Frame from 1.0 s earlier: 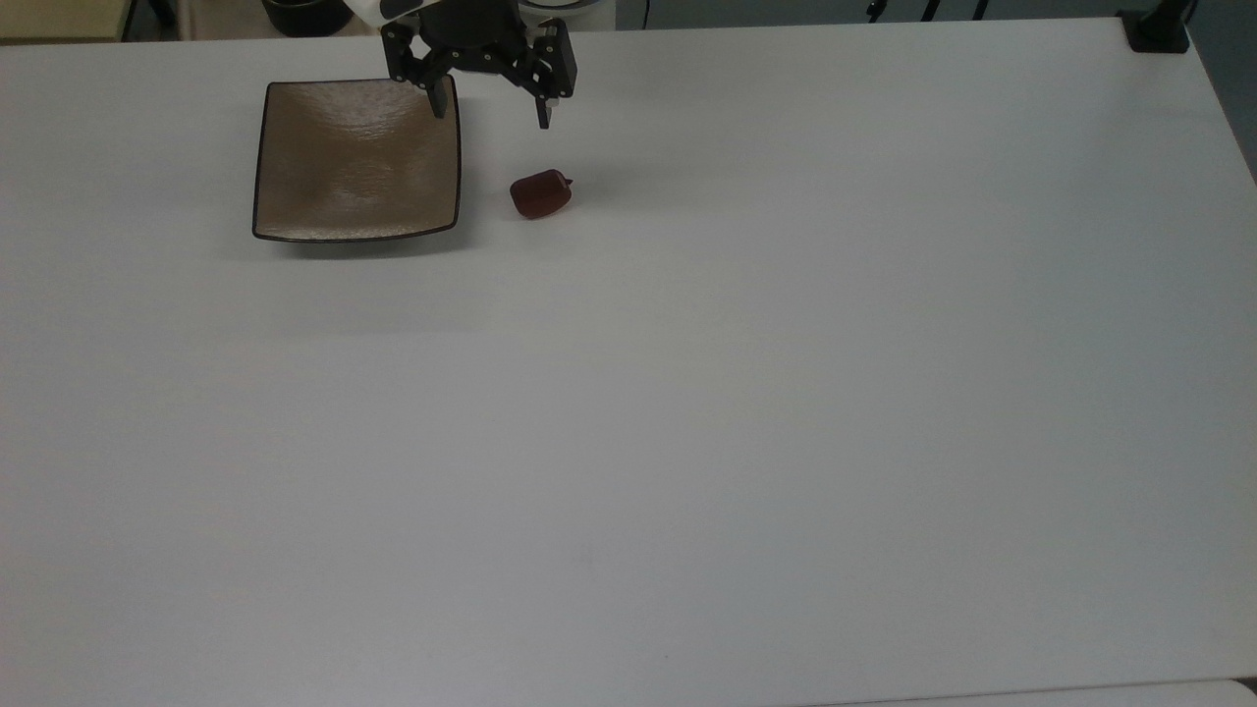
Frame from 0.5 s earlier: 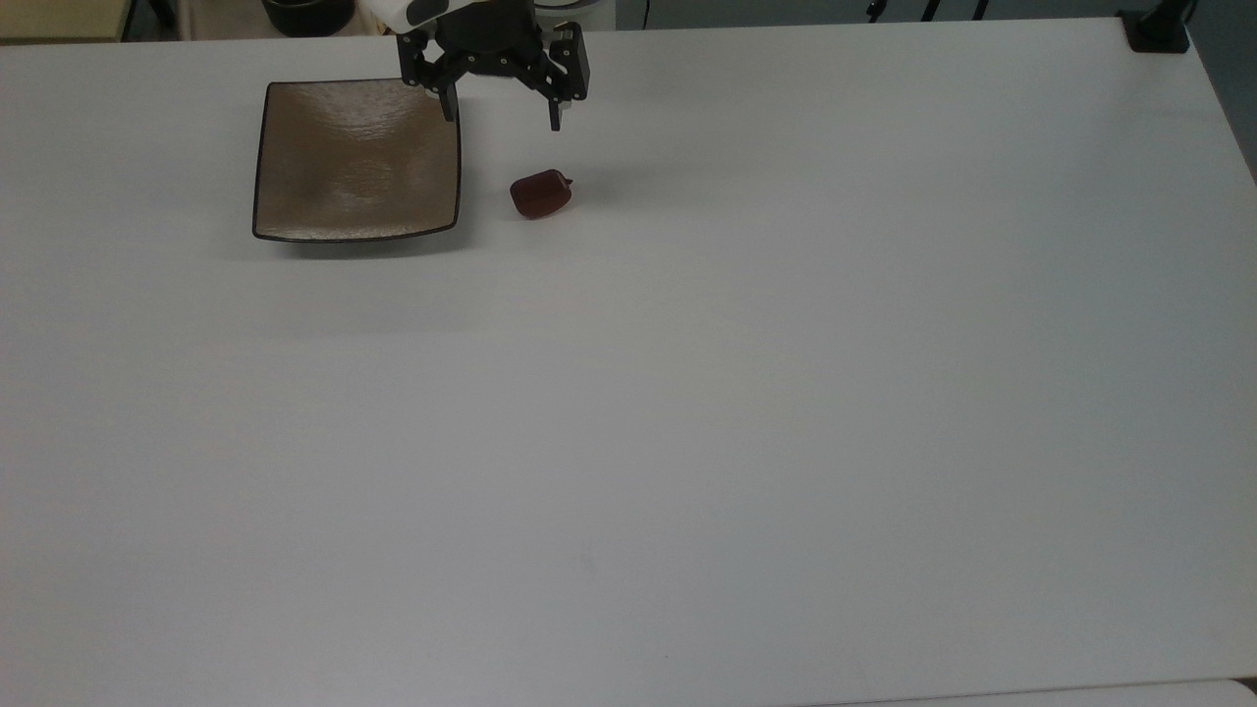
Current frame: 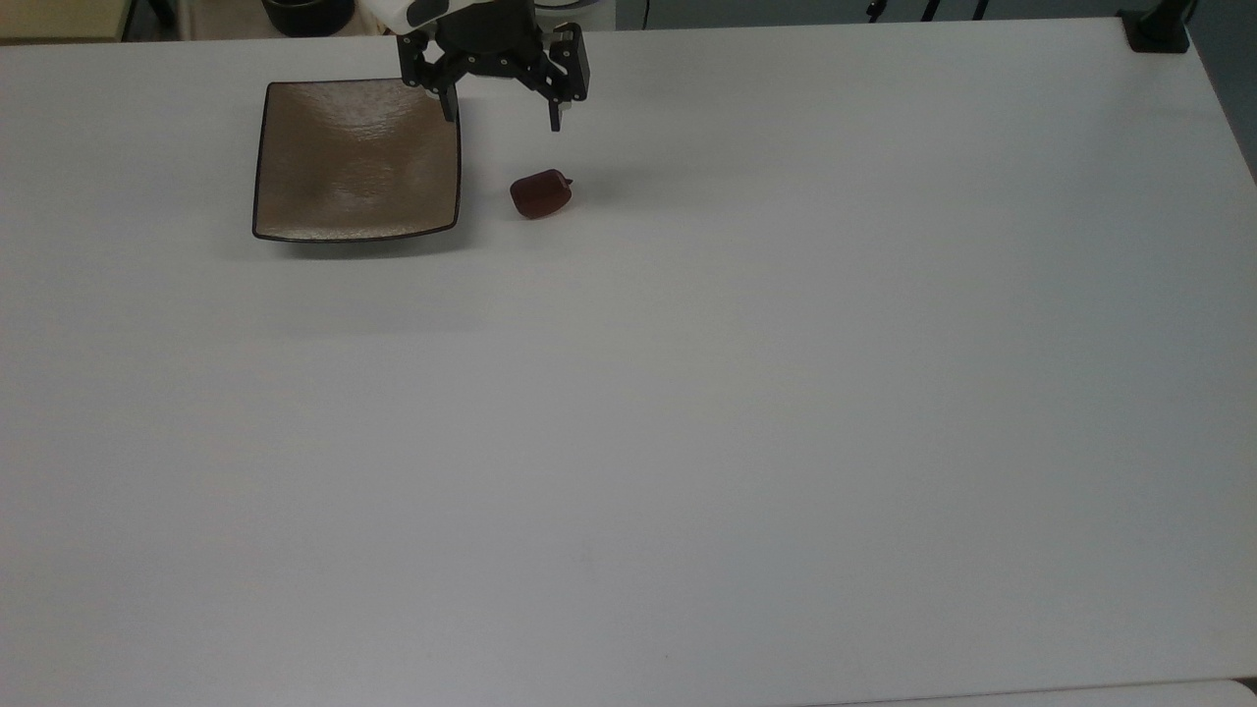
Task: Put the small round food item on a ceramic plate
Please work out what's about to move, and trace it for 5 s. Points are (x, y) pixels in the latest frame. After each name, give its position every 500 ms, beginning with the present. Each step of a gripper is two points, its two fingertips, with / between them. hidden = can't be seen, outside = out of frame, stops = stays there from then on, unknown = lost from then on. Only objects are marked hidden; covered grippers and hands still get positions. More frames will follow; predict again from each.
small dark red pepper: (540, 192) (540, 192) (540, 192) (540, 192) (540, 192) (540, 192) (540, 192) (540, 196) (544, 204) (531, 155) (464, 135)
gripper: (455, 115)/(551, 123) (455, 115)/(551, 124) (457, 123)/(552, 132) (469, 146)/(558, 165) (488, 158)/(547, 208) (503, 148)/(536, 211) (515, 152)/(548, 213) (537, 194)/(565, 241) (548, 216)/(555, 227) (536, 163)/(551, 171) (463, 133)/(484, 137)

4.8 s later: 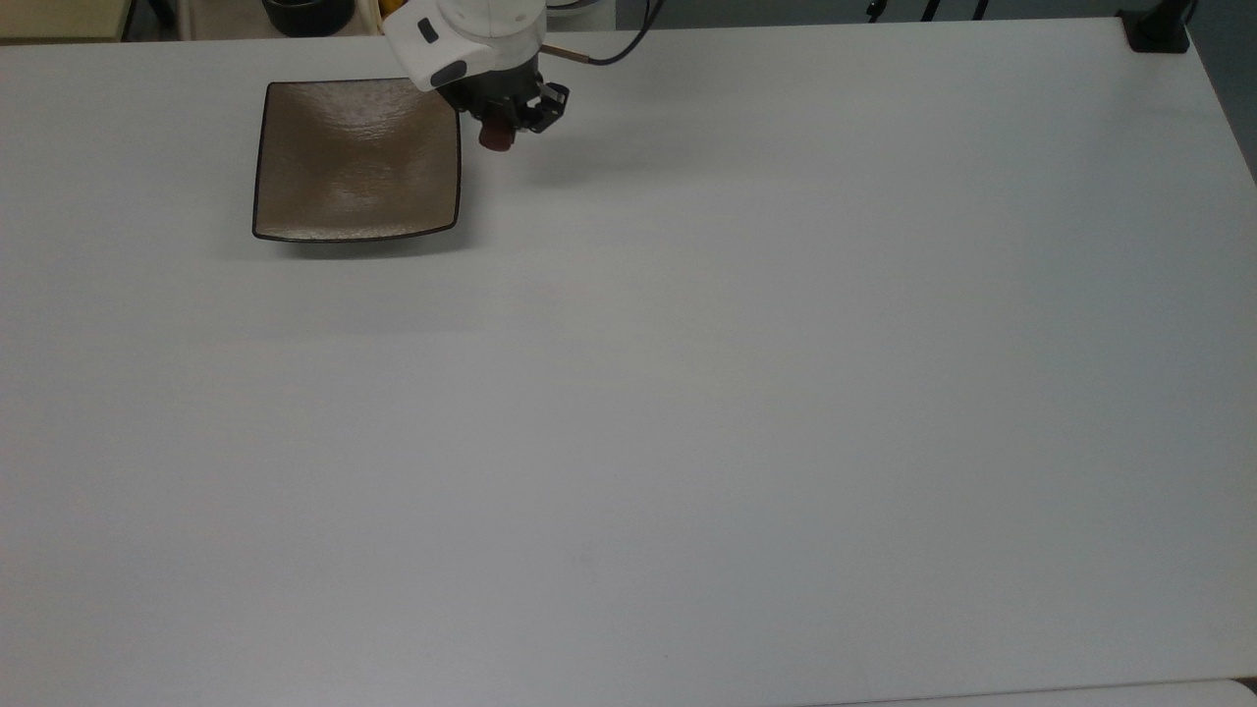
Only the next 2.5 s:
small dark red pepper: (499, 128) (394, 149) (339, 158) (326, 159) stops
gripper: (494, 135)/(514, 141) (376, 133)/(412, 141) (343, 122)/(428, 140) (375, 133)/(461, 148) (467, 123)/(561, 125) (530, 129)/(626, 131)

